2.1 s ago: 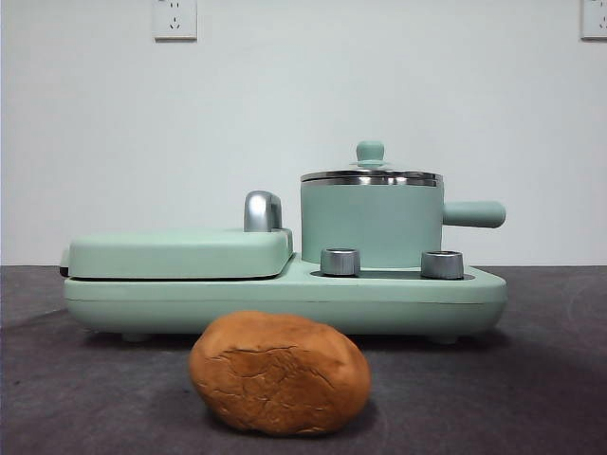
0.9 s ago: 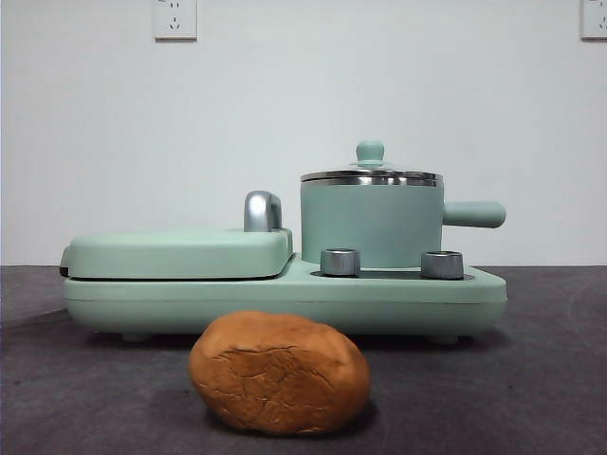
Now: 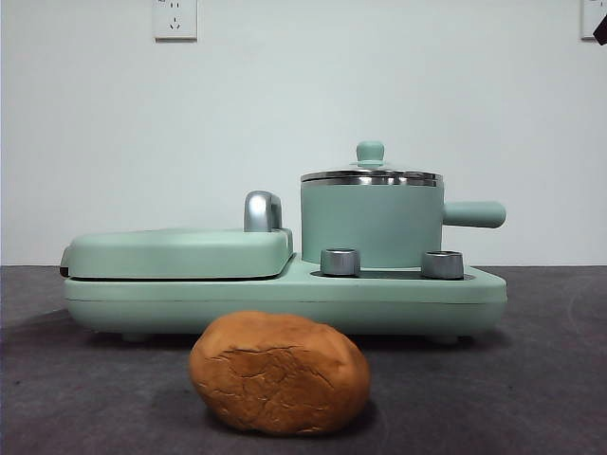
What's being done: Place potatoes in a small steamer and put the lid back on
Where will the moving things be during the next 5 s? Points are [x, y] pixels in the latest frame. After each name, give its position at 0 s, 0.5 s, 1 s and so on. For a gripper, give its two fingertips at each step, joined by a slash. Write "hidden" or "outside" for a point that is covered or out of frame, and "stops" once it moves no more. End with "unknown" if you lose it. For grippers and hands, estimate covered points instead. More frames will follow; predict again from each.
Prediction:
glass lid with green knob: [372, 169] [372, 169] [372, 169] [372, 169] [372, 169] [373, 168] [360, 138] [315, 34] [250, 0] hidden [71, 14]
left gripper: outside [226, 56]/[258, 38] [321, 98]/[354, 85] [357, 144]/[389, 135] [360, 163]/[393, 158] [376, 158]/[391, 156] [367, 122]/[379, 121] [343, 22]/[357, 18] outside outside outside
right gripper: [594, 35]/[600, 44] [594, 35]/[600, 44] [594, 35]/[600, 44] [594, 35]/[600, 44] [594, 35]/[600, 44] [594, 35]/[600, 44] [594, 35]/[600, 44] [590, 35]/[597, 43] [570, 35]/[585, 43] [538, 38]/[571, 50] [460, 80]/[485, 100]

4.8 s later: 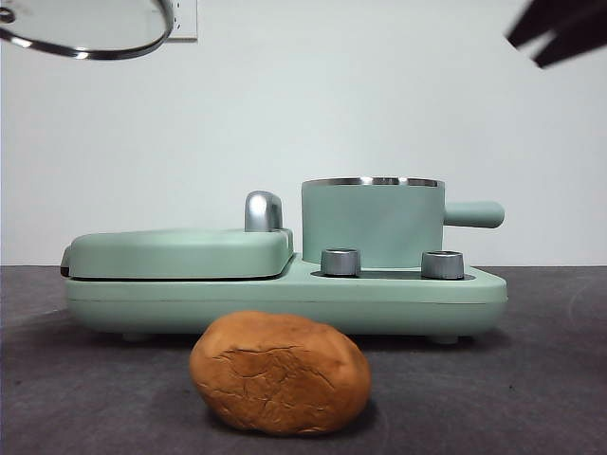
brown potato: [280, 373] [280, 373] [280, 373] [280, 373] [340, 215] [400, 29] [411, 34] [381, 109] [371, 171] hidden hidden
right gripper: [510, 42]/[538, 63] [398, 127]/[421, 145] [289, 264]/[333, 241] [294, 388]/[323, 346] [356, 234]/[409, 201] outside [406, 34]/[452, 33] [376, 111]/[416, 106] [367, 173]/[401, 170] [367, 202]/[399, 199] [351, 176]/[392, 179]

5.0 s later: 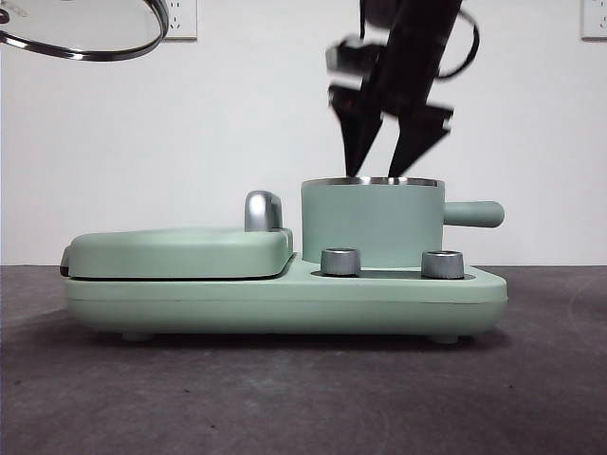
glass lid with green knob: [66, 15] [83, 20] [134, 17] [231, 58] [321, 95] [364, 132] [370, 154] [370, 161] [371, 164] [373, 163] [375, 169]
left gripper: outside outside outside [252, 39]/[270, 33] [326, 74]/[341, 69] [370, 116]/[383, 113] [377, 140]/[389, 138] [377, 150]/[390, 147] [378, 155]/[390, 152] [380, 153]/[392, 150] [381, 158]/[394, 156]

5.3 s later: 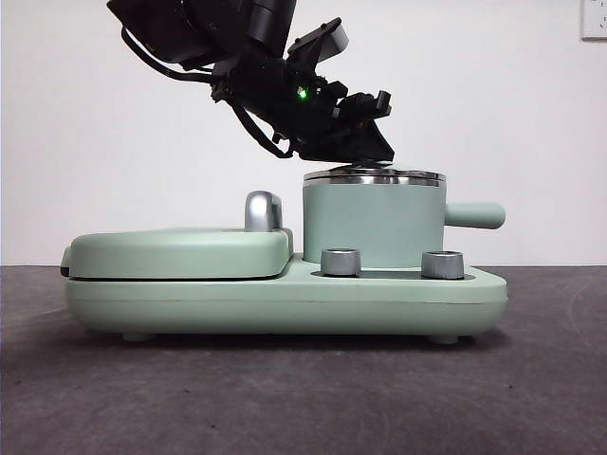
left gripper: [381, 158]/[394, 156] [358, 159]/[402, 156] [310, 67]/[352, 45] [244, 55]/[289, 23] [147, 87]/[197, 50] [88, 81]/[122, 56] [97, 65]/[107, 55] [97, 65]/[107, 55] outside outside outside

